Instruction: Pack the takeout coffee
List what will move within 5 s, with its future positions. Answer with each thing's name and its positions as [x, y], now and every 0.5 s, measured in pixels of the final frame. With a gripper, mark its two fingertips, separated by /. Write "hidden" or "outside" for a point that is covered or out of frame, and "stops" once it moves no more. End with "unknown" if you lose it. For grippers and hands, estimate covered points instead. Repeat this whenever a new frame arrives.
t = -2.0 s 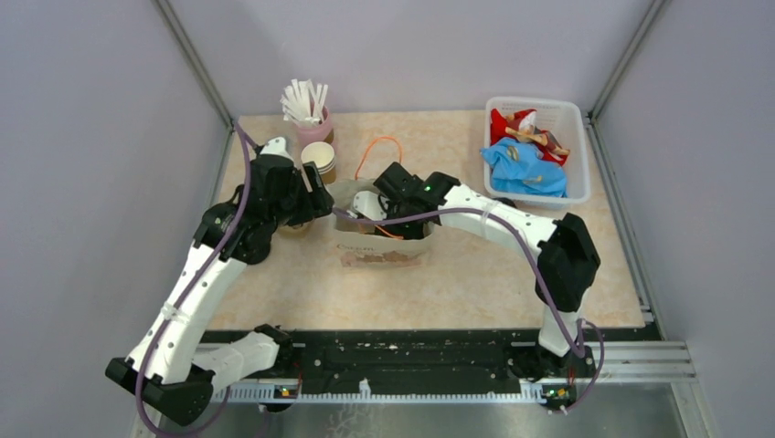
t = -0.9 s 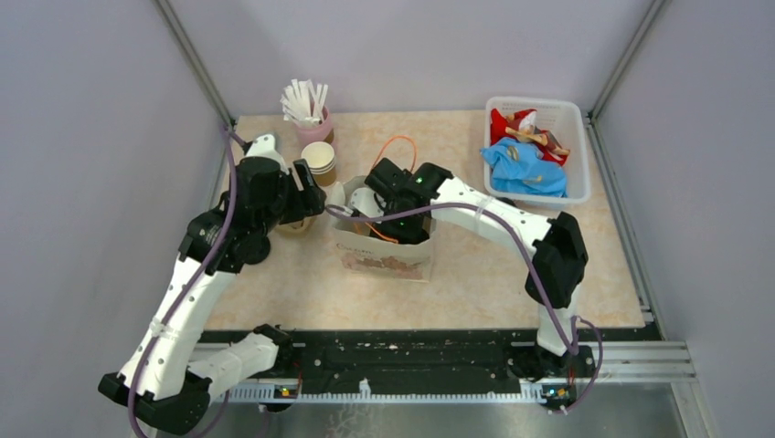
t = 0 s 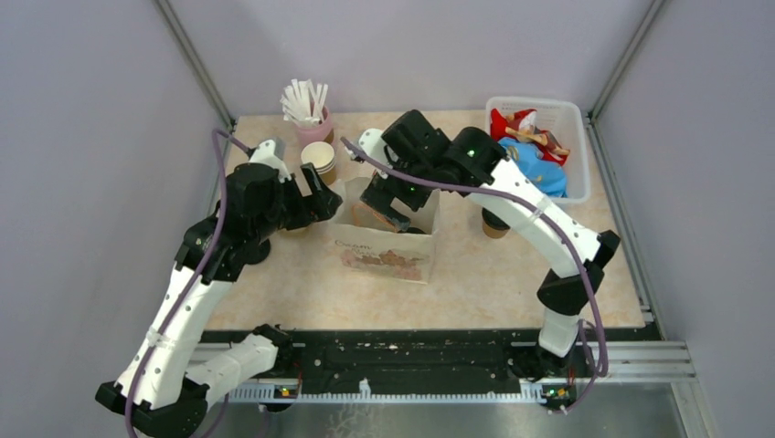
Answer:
paper bag with orange handles: [385, 229] [385, 228] [385, 228] [385, 227] [384, 221] [382, 204] [379, 197] [376, 196] [382, 199] [397, 198] [405, 197]
brown coffee cup with black lid: [412, 236] [411, 236] [411, 236] [411, 236] [406, 226] [399, 204] [392, 198] stops
robot's left gripper: [307, 207]/[339, 198] [286, 226]/[312, 216] [310, 247]/[319, 244] [326, 256]/[333, 253] [337, 259]/[343, 256] [357, 271]/[363, 268] [322, 261]/[333, 256] [311, 219]/[320, 215] [347, 236]/[355, 233] [391, 266]/[400, 262] [376, 274]/[393, 266]
robot's right gripper: [390, 220]/[411, 183] [461, 215]/[503, 198] [447, 300]/[468, 304] [424, 293]/[437, 302] [430, 264]/[440, 275] [430, 225]/[443, 236] [422, 212]/[441, 218] [427, 231]/[445, 239] [414, 212]/[431, 221] [416, 199]/[435, 204] [443, 193]/[467, 193]

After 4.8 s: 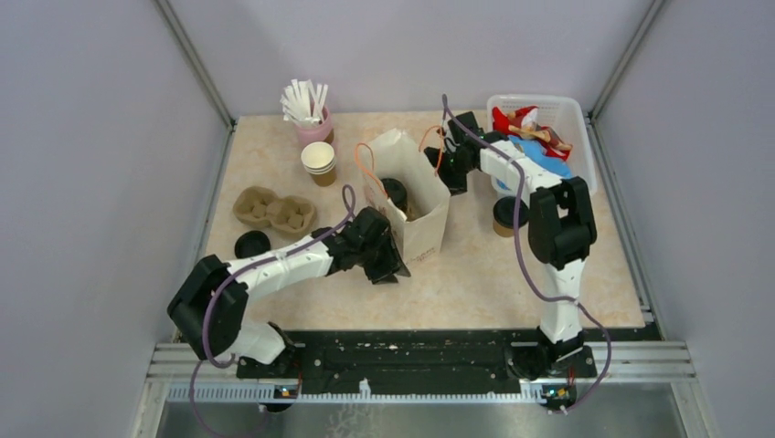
robot's left gripper: [398, 279]/[409, 273] [334, 248]/[355, 237] [322, 231]/[346, 222] [308, 215]/[335, 208] [296, 212]/[325, 206] [302, 210]/[331, 203] [314, 205]/[342, 199] [312, 200]/[341, 194] stops
robot's right gripper: [420, 193]/[440, 196] [460, 212]/[486, 212] [429, 296]/[448, 283] [370, 298]/[376, 274] [391, 275]/[401, 254] [425, 259]/[445, 239] [505, 202]/[547, 203] [502, 209]/[539, 213] [498, 211]/[535, 212] stops

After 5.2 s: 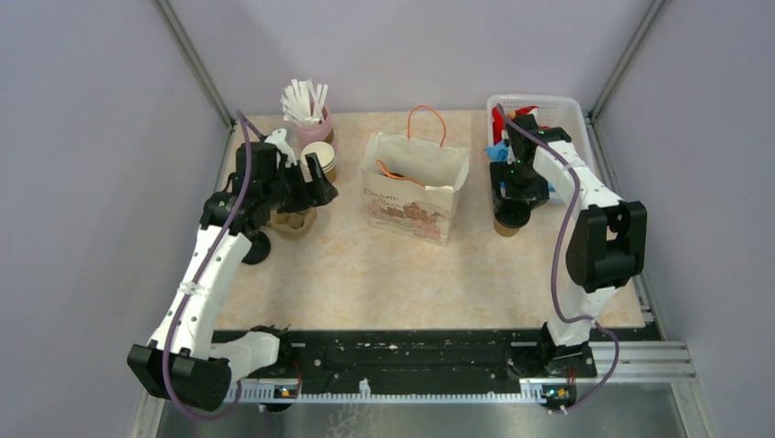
paper bag with orange handles: [415, 185] [415, 185] [415, 185] [415, 185] [415, 185] [415, 185] [415, 185] [412, 186] [402, 192] [393, 201] [388, 206]
brown coffee cup with black lid: [396, 185] [396, 185] [396, 185] [396, 185] [396, 185] [396, 185] [396, 185] [393, 187] [382, 194] [377, 201] [373, 199]
brown coffee cup with black lid: [510, 215] [510, 215] [510, 215] [512, 216] [511, 216] [514, 198] [512, 183] [485, 175] [442, 182] [416, 209] [406, 209]
robot's left gripper: [307, 198]/[335, 191] [307, 198]/[335, 191] [306, 198]/[335, 191] [307, 198]/[336, 191] [320, 178]/[346, 172] [358, 137]/[381, 137] [368, 144]/[381, 146] [376, 143]/[376, 143] [361, 158]/[361, 158] [356, 173]/[356, 173] [350, 170]/[350, 170]
robot's right gripper: [499, 211]/[528, 209] [498, 211]/[529, 210] [497, 211]/[529, 210] [499, 211]/[528, 209] [499, 213]/[529, 212] [506, 209]/[537, 207] [514, 191]/[545, 187] [495, 178]/[523, 169] [448, 186]/[474, 168] [420, 226]/[440, 197] [413, 221]/[429, 190]

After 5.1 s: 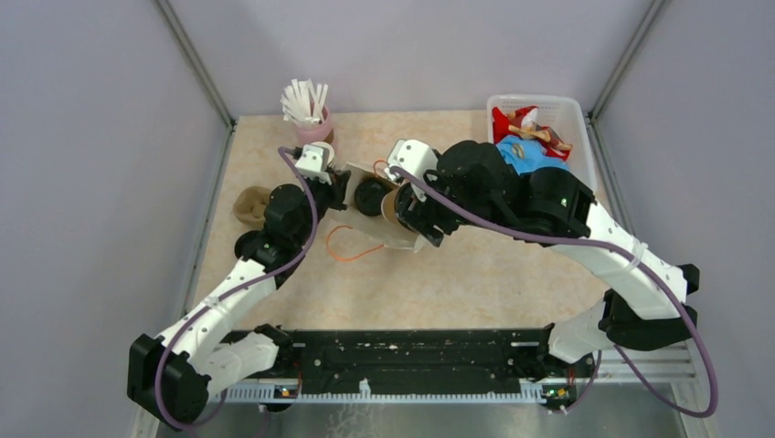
paper bag with orange handles: [387, 207] [387, 207] [387, 209] [386, 212] [388, 216] [392, 217] [394, 217] [399, 214] stops
brown coffee cup with black lid: [404, 208] [394, 226] hidden hidden hidden hidden hidden hidden hidden hidden hidden
robot's left gripper: [349, 171]/[349, 171] [350, 173]/[350, 173] [349, 175]/[349, 175] [348, 177]/[348, 177] [348, 177]/[348, 177] [354, 182]/[354, 182] [357, 183]/[357, 183] [361, 185]/[361, 185] stops
robot's right gripper: [412, 222]/[428, 191] [402, 241]/[416, 211] [395, 231]/[407, 203] [399, 232]/[404, 202] [402, 247]/[403, 219] [412, 242]/[418, 215] [419, 235]/[425, 209] stops

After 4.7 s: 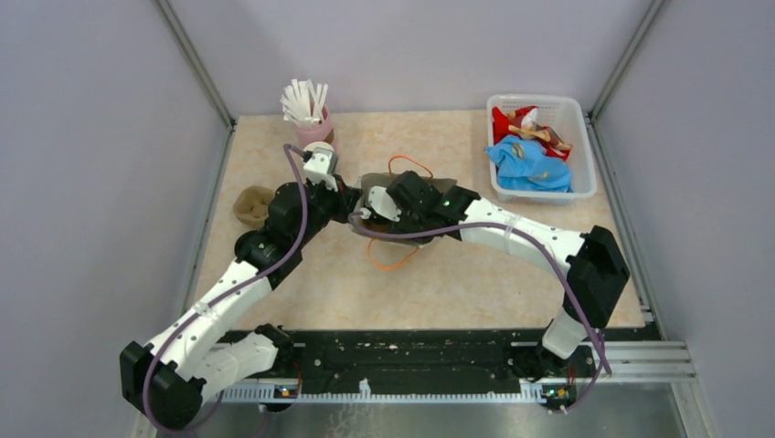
paper bag with orange handles: [406, 209] [399, 208] [393, 207] [386, 206] [386, 211] [387, 214] [388, 216] [390, 214] [395, 210] stops
brown coffee cup with black lid: hidden hidden hidden hidden hidden hidden [413, 235] [415, 232] [418, 225] stops
robot's left gripper: [362, 190]/[362, 190] [359, 188]/[359, 188] [353, 183]/[353, 183] [352, 184]/[352, 184] [353, 185]/[353, 185] [354, 186]/[354, 186] [354, 177]/[354, 177] [355, 176]/[355, 176] [360, 175]/[360, 175] [328, 169]/[357, 165] [269, 120]/[298, 111]
robot's right gripper: [420, 227]/[426, 202] [416, 231]/[422, 207] [407, 232]/[416, 202] [399, 230]/[413, 197] [390, 237]/[410, 205] [387, 220]/[417, 191] [409, 178]/[449, 159] [441, 169]/[485, 160] [440, 178]/[483, 169] [448, 191]/[490, 180] [460, 192]/[504, 182]

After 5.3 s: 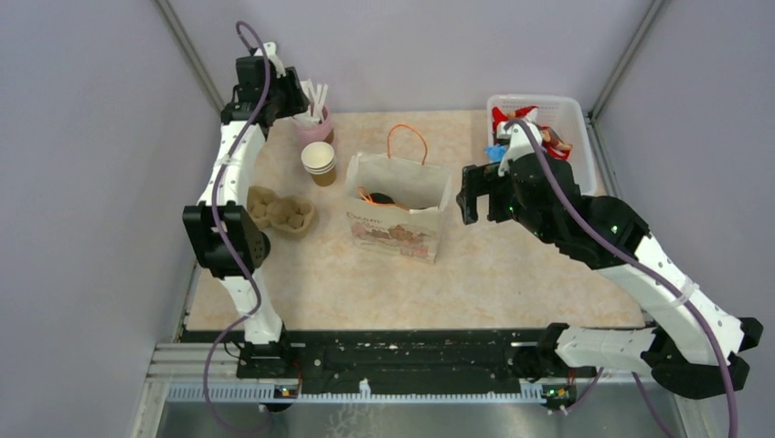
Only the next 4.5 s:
white wrapped straw: [306, 103] [306, 103] [307, 103] [310, 104] [310, 90] [309, 67] [382, 141] [364, 172] [361, 184] [361, 192]
robot's left gripper: [291, 105]/[307, 101] [304, 87]/[311, 86] [309, 91]/[314, 90] [313, 89]/[313, 89] [299, 54]/[299, 54] [279, 23]/[279, 23] [379, 111]/[379, 111] [335, 78]/[357, 87] [324, 76]/[339, 76] [323, 83]/[330, 83]
robot's right gripper: [460, 195]/[503, 184] [464, 191]/[508, 175] [467, 188]/[511, 171] [466, 187]/[509, 169] [469, 186]/[513, 169] [477, 198]/[519, 183] [482, 196]/[524, 182] [472, 189]/[515, 174] [485, 172]/[529, 160] [485, 170]/[526, 158]

